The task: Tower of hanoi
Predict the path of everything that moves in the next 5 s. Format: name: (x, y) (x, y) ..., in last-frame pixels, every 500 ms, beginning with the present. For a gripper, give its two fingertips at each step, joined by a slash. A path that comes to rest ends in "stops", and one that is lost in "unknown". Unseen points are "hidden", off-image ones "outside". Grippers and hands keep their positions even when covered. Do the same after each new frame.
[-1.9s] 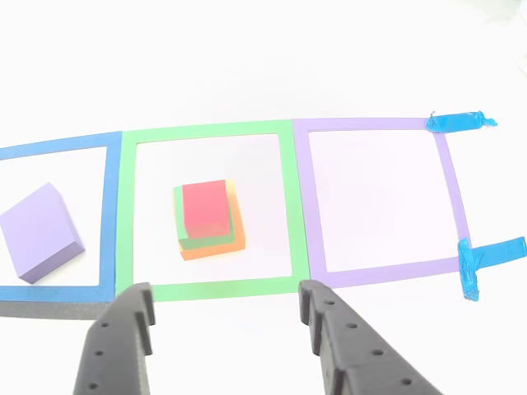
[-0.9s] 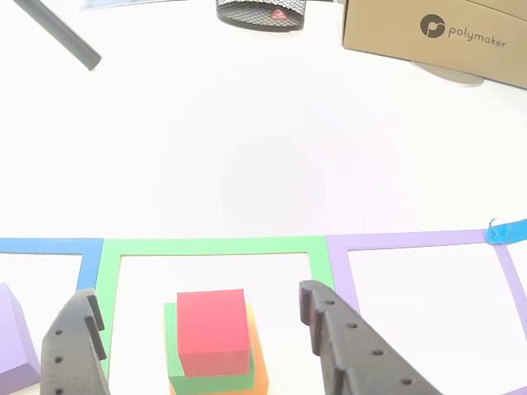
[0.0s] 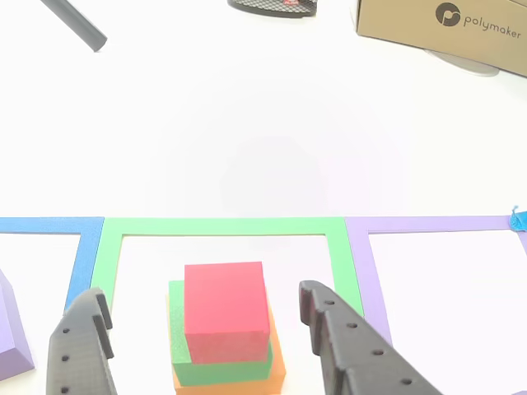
red cube: (226, 313) (233, 303) (248, 295) (259, 290) stops
green block: (221, 332) (226, 324) (231, 316) (234, 343) (250, 355) (298, 297) (344, 300) (409, 348) (482, 393) hidden hidden
black robot gripper: (98, 289)/(306, 282) (139, 285)/(306, 282) (183, 283)/(307, 282) (210, 283)/(308, 282) stops

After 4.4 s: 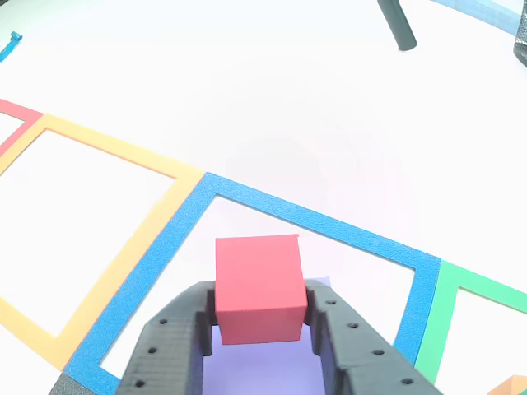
red cube: (259, 290) (259, 290) (259, 287) (254, 319) (223, 341) (155, 246) (106, 180) (65, 218) (0, 284) (0, 339) hidden
green block: hidden hidden hidden hidden hidden (365, 296) (259, 191) (222, 220) (190, 284) (212, 352) (202, 322)
black robot gripper: (210, 283)/(308, 282) (210, 283)/(308, 282) (200, 283)/(308, 282) (170, 283)/(307, 282) (187, 285)/(306, 282) (249, 286)/(306, 283) (251, 286)/(306, 283) (198, 287)/(306, 283) (92, 290)/(306, 282) (74, 294)/(306, 282) (74, 293)/(306, 282)

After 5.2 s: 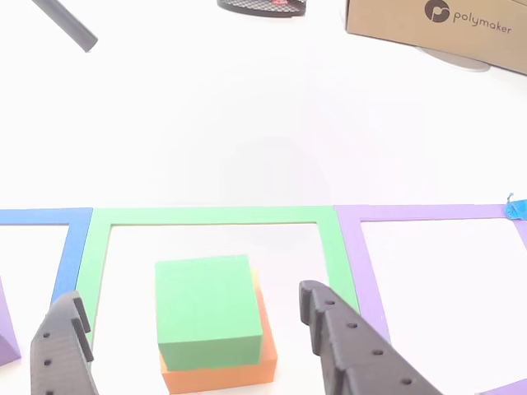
green block: (208, 313) (212, 306) (222, 306) (231, 302) (239, 295) (244, 290) stops
black robot gripper: (74, 293)/(306, 282) (74, 293)/(306, 282) (77, 292)/(306, 282) (105, 290)/(307, 282) (149, 286)/(307, 282) (175, 283)/(307, 282) stops

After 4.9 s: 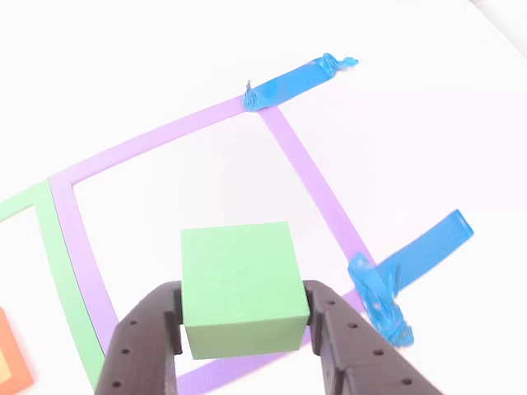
red cube: hidden hidden hidden hidden hidden hidden (125, 157) (179, 157) (172, 212) (185, 256) (203, 275)
green block: (244, 290) (244, 290) (244, 290) (230, 314) (207, 352) (316, 267) (411, 205) (460, 248) (523, 319) hidden hidden
black robot gripper: (175, 283)/(307, 282) (175, 283)/(307, 282) (175, 283)/(307, 282) (163, 284)/(307, 282) (143, 285)/(306, 282) (202, 286)/(306, 283) (249, 286)/(306, 283) (249, 286)/(306, 283) (226, 285)/(306, 283) (124, 286)/(306, 282) (84, 291)/(306, 283)

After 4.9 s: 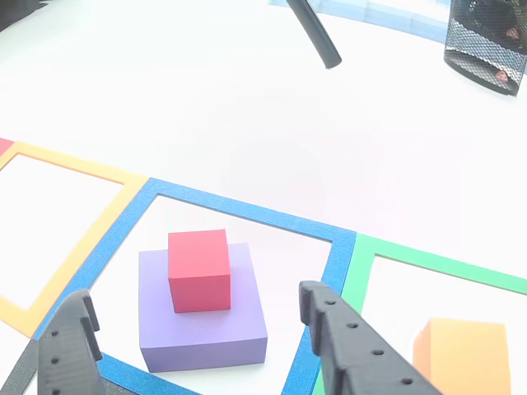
red cube: (199, 271) (219, 291) (238, 312) (244, 312) (244, 311) (261, 310) stops
green block: hidden hidden hidden hidden hidden hidden hidden (450, 320) (325, 266) (278, 244) (274, 295)
black robot gripper: (84, 291)/(306, 283) (84, 291)/(306, 283) (84, 291)/(306, 283) (103, 288)/(306, 283) (179, 283)/(306, 283) (210, 283)/(307, 282) stops

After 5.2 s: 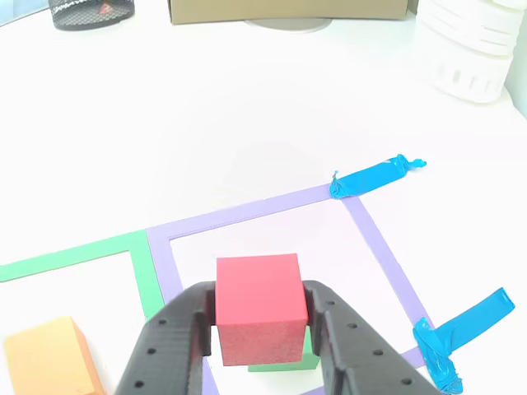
red cube: (261, 309) (261, 309) (261, 309) (261, 309) (260, 312) (256, 338) (252, 376) (323, 285) (374, 232) (399, 221) (420, 211)
green block: (283, 331) (275, 348) (261, 342) (256, 343) (250, 347) (246, 367) (243, 392) (315, 299) (364, 240) (387, 229) (405, 220)
black robot gripper: (210, 283)/(307, 282) (210, 283)/(307, 282) (210, 283)/(307, 282) (210, 283)/(307, 282) (202, 283)/(307, 282) (166, 283)/(306, 282) (173, 285)/(306, 283) (243, 286)/(306, 283) (249, 286)/(306, 282) (180, 287)/(306, 282) (111, 287)/(306, 282)

